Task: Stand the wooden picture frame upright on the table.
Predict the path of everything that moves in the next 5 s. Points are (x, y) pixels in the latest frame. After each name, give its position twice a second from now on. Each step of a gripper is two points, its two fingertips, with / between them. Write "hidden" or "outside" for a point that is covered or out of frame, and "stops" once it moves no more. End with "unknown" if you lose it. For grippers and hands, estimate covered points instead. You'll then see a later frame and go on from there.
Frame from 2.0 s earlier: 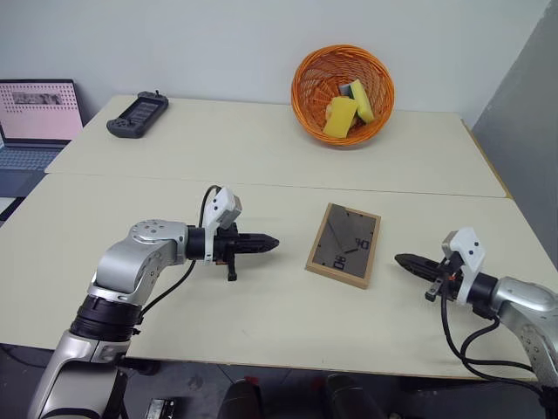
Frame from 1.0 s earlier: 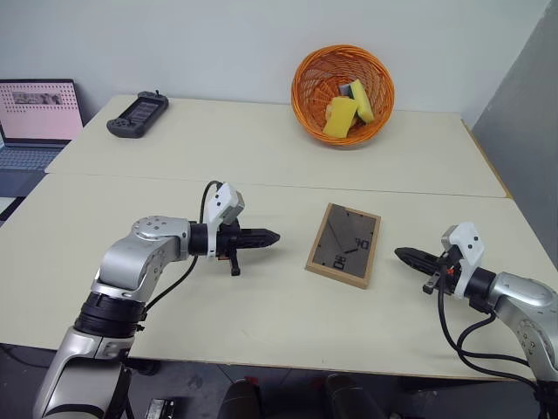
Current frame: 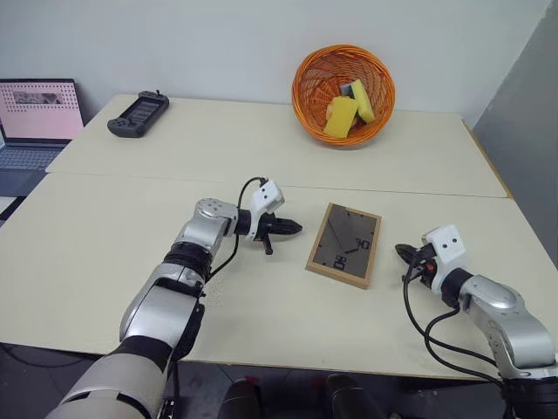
left gripper: (303, 228)/(302, 228) (313, 220)/(312, 220) (320, 216)/(319, 216) (309, 236)/(308, 236) (311, 250)/(310, 250) (313, 250)/(312, 250) (295, 238)/(294, 239) (310, 244)/(309, 244) (313, 248)/(306, 253) (322, 254)/(308, 264) (328, 256)/(308, 268)
right gripper: (395, 247)/(397, 246) (383, 267)/(385, 266) (383, 271)/(385, 270) (386, 248)/(388, 247) (377, 237)/(378, 237) (368, 232)/(369, 231) (378, 241)/(380, 240) (381, 254)/(383, 253) (379, 256)/(381, 255) stops

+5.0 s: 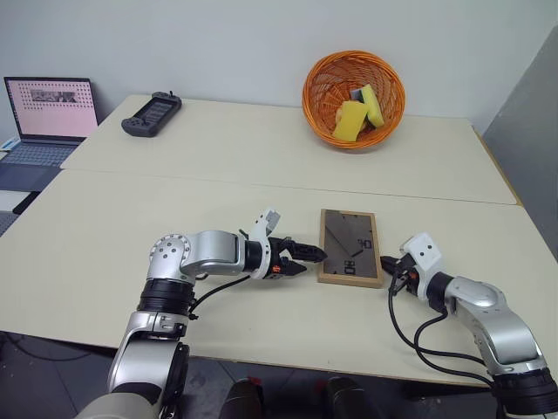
wooden picture frame: (350, 248) (338, 248) (334, 243) (329, 238) (332, 236) (335, 233) (337, 230) (338, 213) (333, 175) (341, 166) (338, 165)
left gripper: (328, 256)/(308, 268) (325, 264)/(304, 276) (326, 259)/(307, 270) (328, 254)/(310, 264) (323, 250)/(308, 259) (318, 246)/(307, 255) (316, 243)/(307, 251) (313, 230)/(306, 236) (303, 204)/(297, 202) (307, 198)/(298, 191) (303, 196)/(295, 189)
right gripper: (378, 258)/(379, 258) (367, 259)/(368, 258) (361, 258)/(362, 257) (355, 257)/(357, 256) (355, 258)/(357, 257) (355, 260)/(357, 259) (355, 260)/(357, 259) (363, 255)/(365, 255) (384, 220)/(386, 219) (364, 153)/(367, 151) (365, 157)/(371, 151)

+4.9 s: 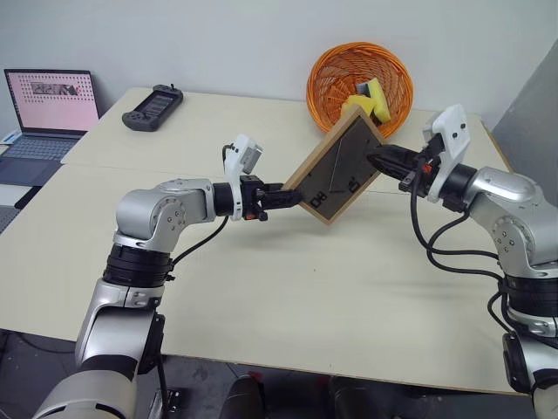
wooden picture frame: (338, 165) (337, 166) (337, 163) (337, 158) (336, 147) (336, 135) (339, 167) (342, 179) (343, 189) stops
left gripper: (303, 196)/(295, 189) (303, 196)/(295, 189) (303, 194)/(295, 188) (303, 189)/(295, 184) (303, 179)/(296, 177) (303, 169)/(296, 170) (305, 196)/(298, 197) (308, 204)/(301, 206) (311, 211)/(303, 213) (311, 212)/(303, 214) (313, 205)/(304, 210)
right gripper: (366, 156)/(371, 150) (363, 161)/(368, 153) (356, 156)/(364, 148) (358, 160)/(367, 152) (372, 173)/(381, 165) (386, 185)/(395, 177) (389, 201)/(409, 172) (380, 200)/(399, 167) (372, 198)/(389, 163) (370, 197)/(379, 168) (371, 192)/(377, 171)

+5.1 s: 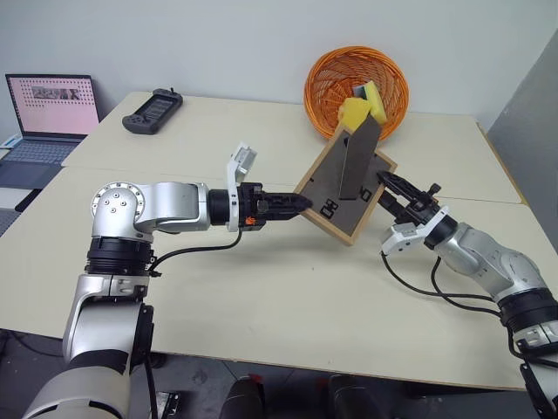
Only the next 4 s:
wooden picture frame: (345, 185) (345, 184) (341, 187) (328, 175) (315, 179) (301, 198) (296, 214) stops
left gripper: (313, 203)/(304, 209) (313, 203)/(304, 208) (318, 198)/(298, 212) (286, 200)/(264, 190) (273, 204)/(250, 187) (266, 198)/(241, 183) (261, 195)/(236, 180) (261, 231)/(242, 214) (242, 255)/(224, 231)
right gripper: (371, 191)/(377, 172) (371, 190)/(377, 171) (368, 190)/(373, 175) (355, 190)/(361, 175) (333, 205)/(339, 192) (315, 228)/(321, 217) (303, 248)/(310, 239) stops

